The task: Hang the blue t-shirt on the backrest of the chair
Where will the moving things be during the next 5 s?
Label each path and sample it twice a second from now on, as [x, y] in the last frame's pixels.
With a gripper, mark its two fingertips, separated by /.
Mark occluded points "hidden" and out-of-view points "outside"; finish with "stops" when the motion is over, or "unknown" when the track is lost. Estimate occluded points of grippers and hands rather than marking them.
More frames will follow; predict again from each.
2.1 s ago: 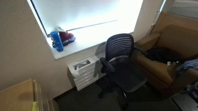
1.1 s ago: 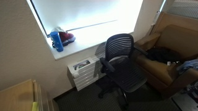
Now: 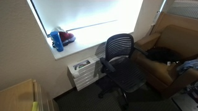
blue t-shirt: [189, 66] [189, 66] [189, 66] [189, 66] [189, 66] [189, 66] [190, 66] [190, 65] [191, 63] [193, 50] [194, 44]

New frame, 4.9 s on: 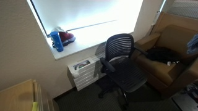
blue t-shirt: [195, 44] [188, 43] [180, 42] [169, 44] [162, 47] [145, 48] [137, 38] [130, 33] [115, 22] [114, 23] [112, 25]
gripper: outside outside [194, 33]/[192, 32] [172, 37]/[170, 37] [168, 39]/[167, 38] [148, 41]/[147, 41] [141, 30]/[140, 29] [135, 26]/[134, 25] [120, 12]/[119, 12] [118, 13]/[117, 13] [115, 17]/[114, 17]

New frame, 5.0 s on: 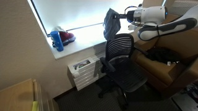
blue t-shirt: [112, 25] [109, 29] [110, 26] [114, 27] [114, 32] [113, 34] [113, 34] [113, 35] [113, 36] [120, 59] [123, 69]
gripper: [115, 17]/[114, 17] [111, 21]/[110, 21] [114, 19]/[113, 19] [118, 20]/[117, 20] [117, 27]/[115, 27] [116, 30]/[115, 30] [117, 30]/[115, 30] [118, 33]/[113, 32] [117, 25]/[111, 22] [118, 13]/[113, 9] [118, 15]/[112, 11]

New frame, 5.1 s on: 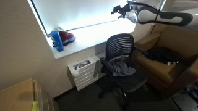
gripper: [118, 17]/[112, 14] [120, 36]/[113, 33] [125, 38]/[117, 37] [128, 49]/[121, 48] [135, 55]/[127, 55] [137, 58]/[129, 58] [139, 65]/[132, 66] [137, 62]/[130, 64] [135, 62]/[128, 63] [133, 67]/[127, 68] [133, 67]/[126, 68]

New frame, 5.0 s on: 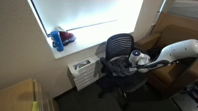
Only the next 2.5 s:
gripper: [133, 67]/[126, 68] [134, 70]/[128, 71] [135, 68]/[129, 69] [134, 68]/[127, 69] [131, 71]/[125, 74] [130, 71]/[124, 73]

